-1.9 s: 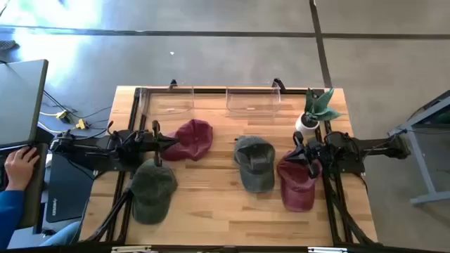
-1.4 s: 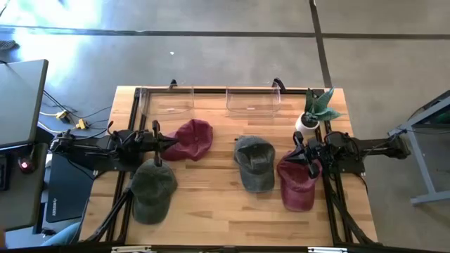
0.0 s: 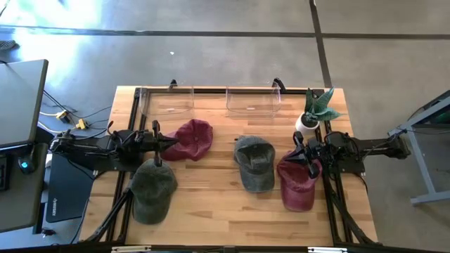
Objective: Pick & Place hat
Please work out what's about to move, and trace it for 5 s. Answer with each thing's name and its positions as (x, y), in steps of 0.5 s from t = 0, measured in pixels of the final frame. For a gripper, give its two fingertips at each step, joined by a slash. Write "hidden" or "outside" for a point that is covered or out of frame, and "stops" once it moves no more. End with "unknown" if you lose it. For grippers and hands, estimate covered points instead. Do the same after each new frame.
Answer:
maroon baseball cap: (188, 141) (188, 141) (188, 141) (188, 141) (188, 141) (189, 141) (192, 142) (216, 157) (221, 186) (207, 181) (203, 180)
robot's left gripper: (179, 142)/(179, 142) (179, 145)/(179, 145) (175, 134)/(175, 134) (201, 120)/(201, 121) (185, 137)/(191, 144) (183, 148)/(189, 154) (201, 153)/(202, 157) (232, 166)/(232, 166) (221, 174)/(221, 174) (189, 165)/(192, 168) (215, 182)/(218, 189)

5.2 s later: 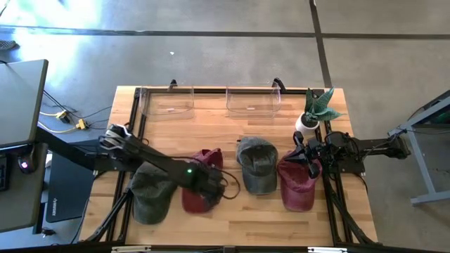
maroon baseball cap: (202, 180) (202, 176) (202, 176) (201, 176) (201, 175) (202, 173) (207, 172) (212, 166) (211, 169) (206, 165) (204, 163)
robot's left gripper: (208, 182)/(210, 187) (198, 163)/(198, 164) (203, 159)/(206, 163) (215, 153)/(217, 158) (203, 143)/(207, 151) (201, 139)/(201, 139) (213, 138)/(213, 138) (220, 136)/(220, 137) (218, 140)/(218, 140) (211, 134)/(211, 134) (215, 139)/(215, 139)
robot's right gripper: (285, 159)/(284, 159) (285, 159)/(284, 159) (285, 159)/(284, 159) (285, 159)/(284, 159) (285, 159)/(284, 159) (285, 159)/(284, 159) (285, 159)/(284, 159) (285, 159)/(284, 159) (289, 152)/(289, 151) (286, 160)/(286, 160) (273, 161)/(273, 161)

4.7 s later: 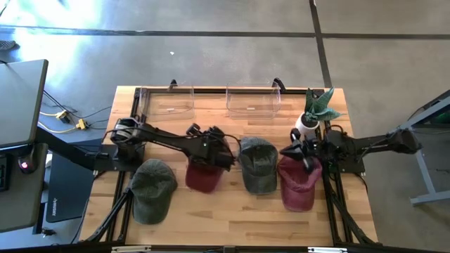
maroon baseball cap: (207, 163) (202, 162) (208, 165) (216, 165) (223, 169) (232, 191) (231, 189) (221, 181) (222, 180) (222, 180) (218, 179)
robot's left gripper: (212, 131)/(212, 131) (204, 133)/(204, 133) (213, 134)/(213, 134) (221, 146)/(221, 146) (227, 152)/(227, 152) (241, 168)/(241, 168) (228, 163)/(228, 163) (220, 157)/(223, 160) (204, 161)/(209, 167) (188, 161)/(192, 163) (208, 188)/(208, 189)
robot's right gripper: (279, 153)/(279, 152) (265, 169)/(264, 168) (237, 183)/(237, 182) (244, 177)/(244, 176) (263, 162)/(263, 161) (268, 160)/(268, 160) (268, 162)/(268, 162) (268, 162)/(268, 162) (264, 163)/(263, 160) (235, 160)/(235, 151) (223, 159)/(223, 157)

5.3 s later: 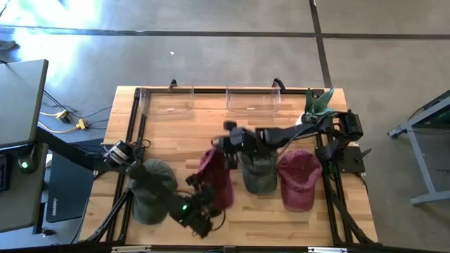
maroon baseball cap: (215, 178) (220, 168) (221, 175) (223, 180) (225, 183) (226, 183) (227, 183) (228, 185) (229, 190) (233, 192) (231, 184)
robot's left gripper: (217, 184)/(217, 184) (191, 174)/(191, 174) (199, 172)/(199, 172) (192, 173)/(193, 173) (185, 178)/(185, 178) (199, 172)/(199, 172) (204, 155)/(205, 157) (213, 192)/(213, 192) (206, 179)/(206, 180) (210, 174)/(214, 180) (216, 155)/(217, 155)
robot's right gripper: (214, 144)/(214, 143) (223, 161)/(223, 160) (225, 179)/(224, 177) (235, 191)/(229, 181) (227, 177)/(225, 170) (240, 201)/(237, 195) (259, 199)/(256, 193) (261, 193)/(260, 186) (260, 190)/(258, 183) stops

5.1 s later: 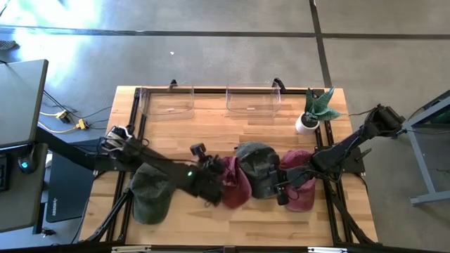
maroon baseball cap: (231, 182) (231, 182) (226, 191) (226, 192) (206, 172) (188, 152) (191, 152) (221, 184) (221, 183) stops
robot's left gripper: (218, 155)/(218, 155) (212, 171)/(212, 171) (224, 199)/(224, 199) (214, 184)/(214, 190) (195, 166)/(195, 166) (192, 178)/(192, 178) (195, 164)/(195, 164) (228, 188)/(228, 188) (217, 189)/(217, 189) (217, 190)/(217, 190) (229, 204)/(229, 204)
robot's right gripper: (258, 187)/(257, 180) (259, 188)/(257, 181) (258, 187)/(257, 180) (260, 191)/(258, 184) (261, 193)/(259, 186) (260, 190)/(258, 183) (260, 191)/(258, 185) (261, 194)/(259, 188) (248, 220)/(243, 213) (236, 205)/(233, 199) (245, 195)/(245, 195)

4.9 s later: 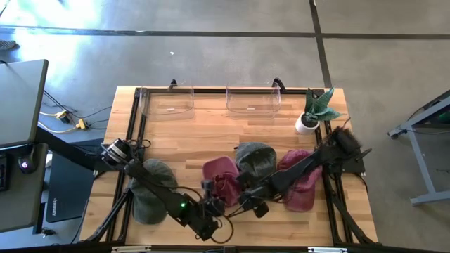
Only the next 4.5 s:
maroon baseball cap: (222, 181) (229, 183) (236, 185) (239, 188) (237, 191) (235, 195) (234, 195) (238, 189) (240, 192) (247, 201)
robot's left gripper: (226, 198)/(226, 198) (241, 199)/(241, 208) (248, 194)/(252, 206) (243, 214)/(243, 214) (226, 203)/(226, 203) (232, 215)/(232, 215) (235, 214)/(235, 214) (243, 199)/(243, 199) (243, 203)/(243, 205) (216, 177)/(215, 183)
robot's right gripper: (242, 197)/(242, 196) (254, 188)/(254, 188) (254, 189)/(254, 189) (261, 200)/(261, 200) (262, 205)/(259, 200) (257, 212)/(252, 201) (255, 214)/(250, 206) (253, 207)/(250, 194) (253, 218)/(253, 217) (258, 219)/(257, 219)

